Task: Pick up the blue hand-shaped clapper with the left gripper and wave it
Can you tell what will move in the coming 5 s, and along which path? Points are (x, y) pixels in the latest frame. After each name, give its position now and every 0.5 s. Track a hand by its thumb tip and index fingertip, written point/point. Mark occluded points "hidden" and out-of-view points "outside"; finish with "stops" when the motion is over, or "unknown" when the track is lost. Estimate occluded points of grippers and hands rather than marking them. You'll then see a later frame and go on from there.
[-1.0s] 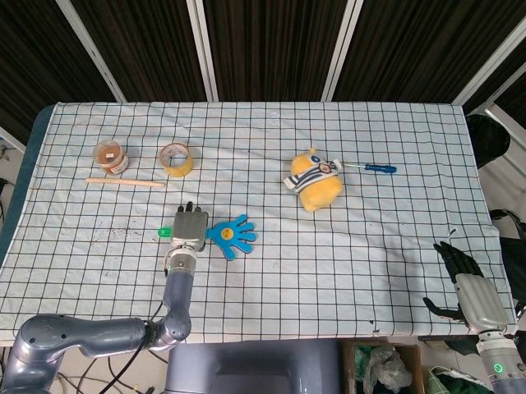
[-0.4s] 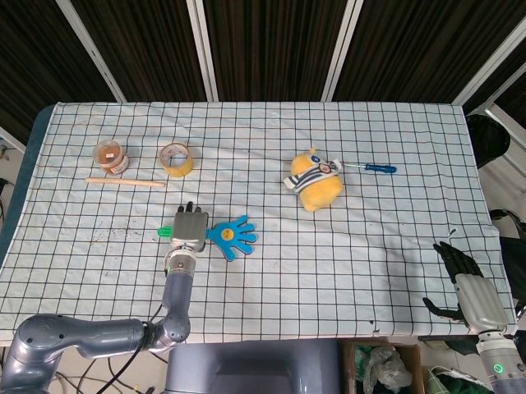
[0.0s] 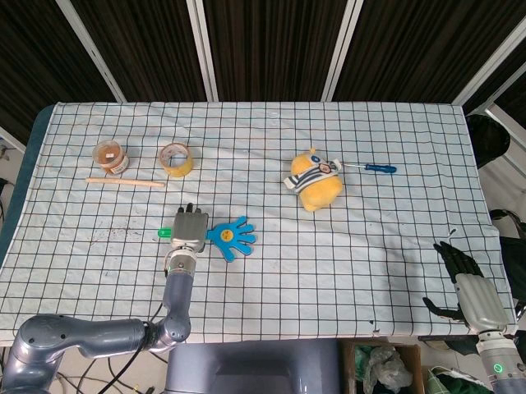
blue hand-shaped clapper: (214, 236) (215, 236) (216, 232) (221, 231) (222, 226) (221, 224) (218, 223) (214, 226) (209, 232) (216, 229) (209, 231)
left robot hand: (198, 239)/(199, 211) (200, 237)/(200, 216) (205, 236)/(207, 224) (211, 235)/(214, 224) (212, 231)/(214, 221) (210, 231)/(212, 220) (208, 231)/(210, 219) (204, 233)/(207, 221) (199, 239)/(202, 227) (204, 239)/(206, 225) (197, 244)/(196, 227)

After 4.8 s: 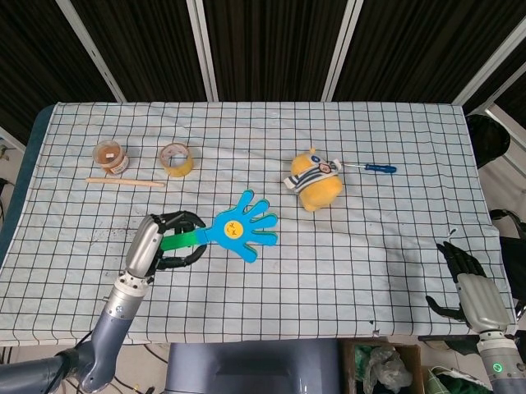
blue hand-shaped clapper: (217, 231) (197, 231) (181, 206) (189, 214) (191, 218) (200, 225) (207, 232) (188, 223) (205, 241) (210, 247) (202, 235)
left robot hand: (204, 244)/(205, 227) (186, 244)/(184, 227) (171, 222)/(167, 207) (179, 230)/(176, 213) (180, 233)/(178, 216) (189, 239)/(187, 222) (194, 246)/(193, 228) (177, 238)/(174, 222) (192, 254)/(192, 237) (196, 259)/(196, 241) (192, 245)/(192, 230)

